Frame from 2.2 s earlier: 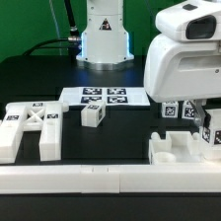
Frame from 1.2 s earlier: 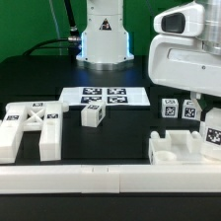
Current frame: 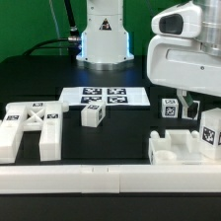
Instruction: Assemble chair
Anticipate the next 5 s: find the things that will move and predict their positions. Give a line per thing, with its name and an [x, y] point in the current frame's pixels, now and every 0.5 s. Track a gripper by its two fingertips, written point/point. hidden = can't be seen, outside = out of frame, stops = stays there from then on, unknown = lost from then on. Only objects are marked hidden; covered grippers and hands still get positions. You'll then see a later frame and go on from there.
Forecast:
gripper: [195, 118]/outside [193, 122]/outside [194, 127]/outside [204, 125]/[219, 121] [201, 124]/outside [204, 121]/outside [211, 120]/outside [196, 114]/outside [192, 119]/outside [198, 127]/outside [208, 127]/outside

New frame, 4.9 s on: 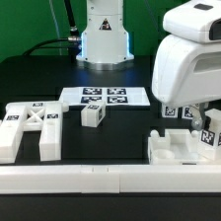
gripper: [203, 128]/outside [208, 126]/outside [205, 124]/outside [201, 123]/outside [199, 121]/outside [188, 121]/outside [188, 125]/outside [196, 131]/outside [205, 131]/outside [207, 129]/outside [206, 127]/outside

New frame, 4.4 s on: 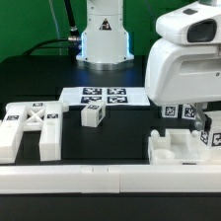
white chair leg with tags: [213, 138] [213, 138] [213, 138] [213, 138] [213, 138] [213, 138] [213, 138] [213, 139] [212, 139] [203, 139] [195, 139]
white chair seat: [185, 152] [186, 153] [187, 154] [187, 154] [187, 154] [187, 154] [187, 154] [186, 153] [185, 153] [175, 150] [171, 150]
gripper: [207, 129]/outside [206, 127]/outside [205, 126]/outside [204, 124]/outside [195, 120]/outside [193, 125]/outside [193, 130]/outside [200, 130]/outside [201, 128]/outside [194, 126]/[216, 129] [181, 124]/[214, 132]

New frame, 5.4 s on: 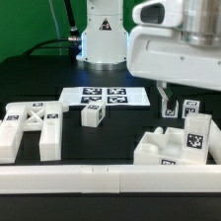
gripper: [171, 105]/[218, 114] [152, 88]/[198, 94] [152, 89]/[198, 95] [116, 83]/[156, 86] [102, 84]/[140, 87] [75, 88]/[110, 93] [76, 88]/[111, 92] [70, 87]/[105, 89] [69, 91]/[103, 93] [72, 97]/[105, 99] [73, 97]/[106, 100]

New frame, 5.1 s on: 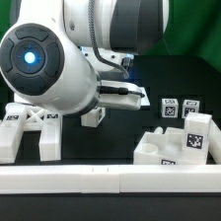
white chair leg with tags: [94, 114] [94, 114] [94, 114] [94, 114] [107, 97] [105, 96] [106, 95] [104, 99] [102, 106] [110, 110] [121, 109]
gripper: [73, 99]/[106, 102] [73, 107]/[106, 110] [77, 112]/[105, 115] [85, 113]/[100, 114] [96, 103]/[111, 105] [96, 88]/[112, 90] [97, 87]/[115, 88] [96, 90]/[115, 90] [90, 93]/[110, 93] [109, 96]/[129, 96] [112, 93]/[132, 94]

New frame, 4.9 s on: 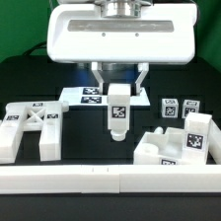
white chair leg with tags: [119, 111] [129, 102] [136, 105] [144, 110] [150, 117] [151, 122] [150, 126] [151, 129] stops
gripper: [108, 95]/[129, 96] [118, 85]/[139, 85] [130, 87]/[151, 87] [130, 91]/[151, 92] [141, 99]/[162, 99] [139, 105]/[160, 105] [139, 108]/[159, 109] [139, 111]/[160, 112] [138, 112]/[162, 113] [124, 107]/[170, 108] [120, 94]/[168, 95]

